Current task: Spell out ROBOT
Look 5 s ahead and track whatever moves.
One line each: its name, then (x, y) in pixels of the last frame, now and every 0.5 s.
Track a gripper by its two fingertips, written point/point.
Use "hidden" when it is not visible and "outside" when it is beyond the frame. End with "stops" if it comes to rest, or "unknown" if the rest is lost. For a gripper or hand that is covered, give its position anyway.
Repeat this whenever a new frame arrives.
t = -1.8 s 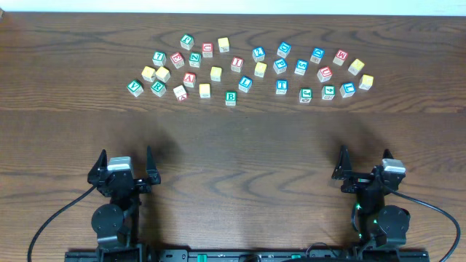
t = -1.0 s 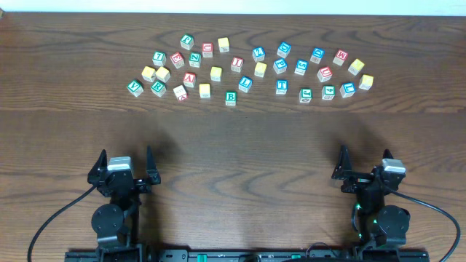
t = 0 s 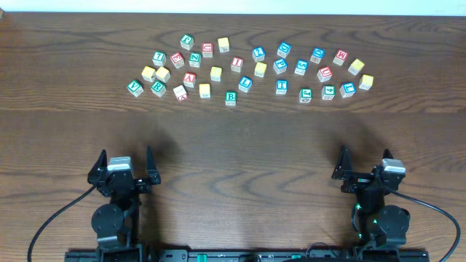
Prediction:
robot's right gripper: (345, 146)/(384, 149) (345, 146)/(384, 149) (345, 146)/(384, 149) (345, 146)/(384, 149) (345, 146)/(384, 149) (345, 145)/(384, 149) (347, 144)/(387, 148) (349, 142)/(389, 146) (350, 141)/(391, 144) (350, 141)/(392, 144) (353, 139)/(395, 142)

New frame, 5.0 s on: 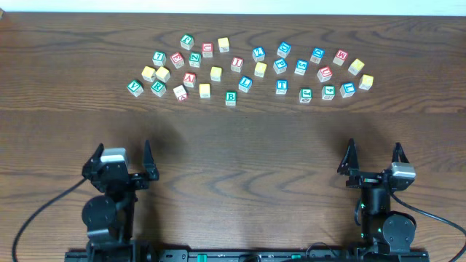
robot's left gripper: (101, 143)/(144, 141) (91, 119)/(137, 118) (90, 111)/(135, 110) (91, 98)/(136, 98) (95, 79)/(139, 80) (105, 84)/(146, 84) (106, 86)/(146, 86) (111, 78)/(150, 78) (132, 76)/(170, 76) (132, 78)/(170, 78) (137, 79)/(173, 78)
robot's right gripper: (353, 139)/(395, 142) (353, 137)/(396, 141) (354, 117)/(398, 119) (340, 93)/(381, 92) (328, 75)/(366, 74) (322, 78)/(357, 78) (323, 80)/(356, 80) (320, 78)/(348, 79) (306, 74)/(329, 74) (304, 75)/(328, 75) (304, 78)/(329, 78)

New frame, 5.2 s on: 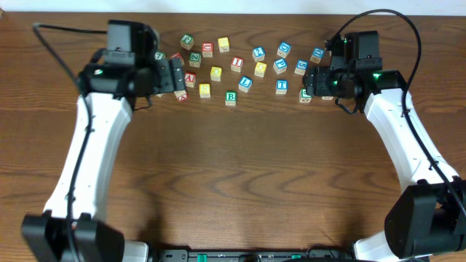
robot's left gripper: (149, 76)/(184, 73) (188, 77)/(220, 78) (209, 71)/(241, 76) (209, 71)/(241, 76) (211, 75)/(242, 80) (213, 79)/(240, 83) (213, 80)/(240, 84) (214, 80)/(242, 83) (222, 81)/(249, 85) (224, 78)/(251, 81) (222, 87)/(248, 91)

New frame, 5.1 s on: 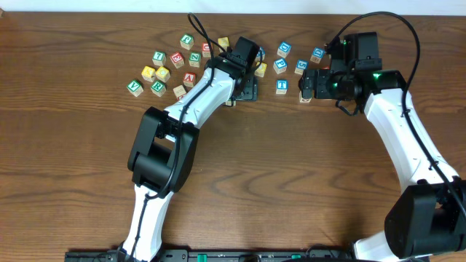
robot's left gripper: (223, 87)/(248, 91) (222, 89)/(247, 92) (221, 91)/(247, 93) (221, 91)/(246, 93) (220, 92)/(246, 94) (213, 93)/(239, 94) (208, 74)/(234, 76) (178, 69)/(206, 68) (165, 69)/(193, 72) (178, 70)/(205, 76) (192, 76)/(219, 78)

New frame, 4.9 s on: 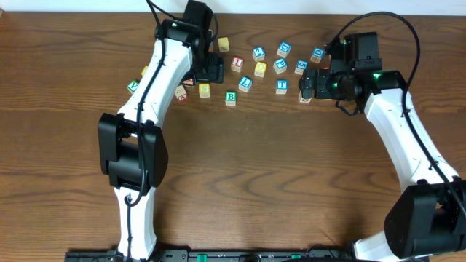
robot's left gripper: (190, 74)/(217, 78) (201, 80)/(229, 82) (207, 80)/(233, 83) (211, 80)/(236, 82) (214, 74)/(239, 77) (214, 68)/(239, 73) (208, 67)/(233, 72) (168, 66)/(193, 72) (143, 72)/(167, 81) (148, 78)/(170, 86) (150, 85)/(170, 92)

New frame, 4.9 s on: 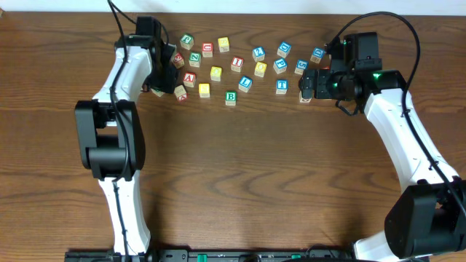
robot's left gripper: (150, 81)/(170, 89) (154, 87)/(166, 92) (147, 86)/(158, 87) (145, 72)/(160, 74) (150, 83)/(165, 86) (151, 84)/(165, 86) (150, 81)/(164, 85) (148, 80)/(163, 84) (148, 83)/(161, 86) (151, 86)/(159, 89) (150, 89)/(159, 90)

